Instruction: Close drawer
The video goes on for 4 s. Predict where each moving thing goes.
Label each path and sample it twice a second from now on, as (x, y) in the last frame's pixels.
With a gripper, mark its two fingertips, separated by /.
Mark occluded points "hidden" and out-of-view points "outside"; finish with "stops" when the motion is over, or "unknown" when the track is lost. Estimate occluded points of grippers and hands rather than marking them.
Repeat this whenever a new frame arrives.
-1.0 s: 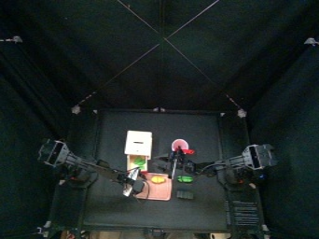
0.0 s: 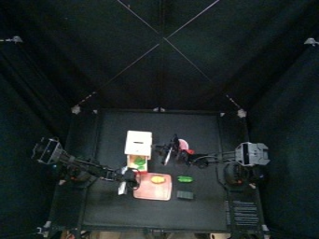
wooden drawer with red front: (138, 163) (138, 163) (138, 163) (138, 162) (138, 162) (138, 157) (138, 151) (139, 147) (139, 145)
left gripper: (139, 181)/(139, 184) (139, 179)/(138, 182) (139, 178)/(139, 181) (139, 176)/(139, 178) (139, 174)/(139, 177) (139, 169)/(139, 171) (139, 161)/(140, 163) (139, 156)/(140, 159) (141, 154)/(141, 157)
right gripper: (152, 149)/(153, 145) (144, 138)/(145, 137) (146, 133)/(147, 132) (147, 132)/(148, 131) (147, 132)/(148, 131) (148, 132)/(149, 131) (147, 131)/(148, 130) (145, 129)/(146, 127) (143, 128)/(144, 126)

